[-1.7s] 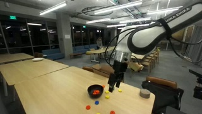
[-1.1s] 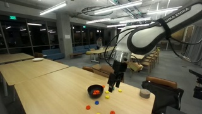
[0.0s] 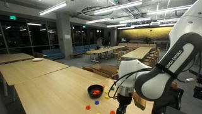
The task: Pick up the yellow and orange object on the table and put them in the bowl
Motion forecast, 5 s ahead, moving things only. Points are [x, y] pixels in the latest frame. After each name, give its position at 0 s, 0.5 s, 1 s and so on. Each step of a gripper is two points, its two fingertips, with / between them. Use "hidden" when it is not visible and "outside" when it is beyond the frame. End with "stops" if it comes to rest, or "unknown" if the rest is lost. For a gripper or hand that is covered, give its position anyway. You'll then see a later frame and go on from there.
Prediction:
gripper: [123, 112]/outside outside outside outside outside outside outside outside outside outside outside

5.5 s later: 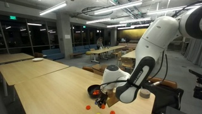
orange disc: [103, 106] [97, 96] hidden hidden hidden hidden [94, 94] stops
gripper: [104, 105]/[100, 107] [98, 94]/[94, 96] [96, 88]/[92, 90] [96, 89]/[92, 90] [98, 90]/[93, 92] [100, 90]/[92, 93] [104, 90]/[96, 94] [113, 94]/[105, 98] [120, 101]/[112, 106] [122, 106]/[114, 111] [120, 108]/outside

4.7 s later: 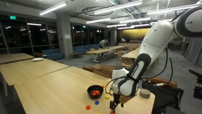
orange disc: [113, 113] [113, 113] [113, 113] [113, 113] [113, 113] [113, 112] [114, 112] [111, 107] [106, 97] [101, 92] [98, 92]
gripper: [122, 107]/[114, 112] [119, 109]/outside [118, 111]/outside [117, 110]/outside [117, 110]/outside [116, 110]/outside [114, 111]/[111, 113] [112, 106]/[109, 108] [106, 96]/[103, 98] [101, 90]/[98, 92] [97, 90]/[94, 92]

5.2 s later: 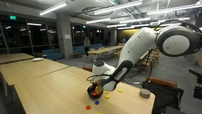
gripper: [97, 90]/[93, 92] [97, 90]/[94, 92] [99, 88]/[91, 93] [97, 90]/[89, 94] [96, 98]/[88, 104] [101, 105]/[93, 112] [104, 110]/outside [105, 111]/outside [104, 113]/outside [102, 113]/outside [100, 113]/outside

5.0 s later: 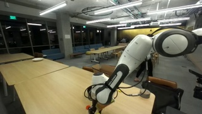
yellow disc: [98, 113] [97, 113] [96, 111] [95, 104] [94, 97] [94, 95] hidden [94, 94] [93, 94] stops
gripper: [100, 113]/outside outside [97, 110]/[93, 112] [95, 100]/[92, 102] [95, 94]/[91, 97] [96, 91]/[92, 93] [96, 91]/[93, 93] [96, 90]/[93, 92] [98, 90]/[91, 94] [96, 90]/[88, 94] [95, 90]/[86, 94]

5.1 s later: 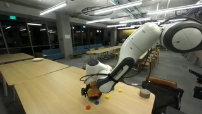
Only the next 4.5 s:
gripper: [95, 92]/[85, 96] [94, 101]/[84, 106] [95, 105]/[85, 110] [93, 106]/[84, 111] [93, 105]/[84, 110] [94, 103]/[85, 108] [95, 104]/[86, 108] [93, 106]/[86, 109] [91, 106]/[87, 108] [89, 103]/[85, 105]

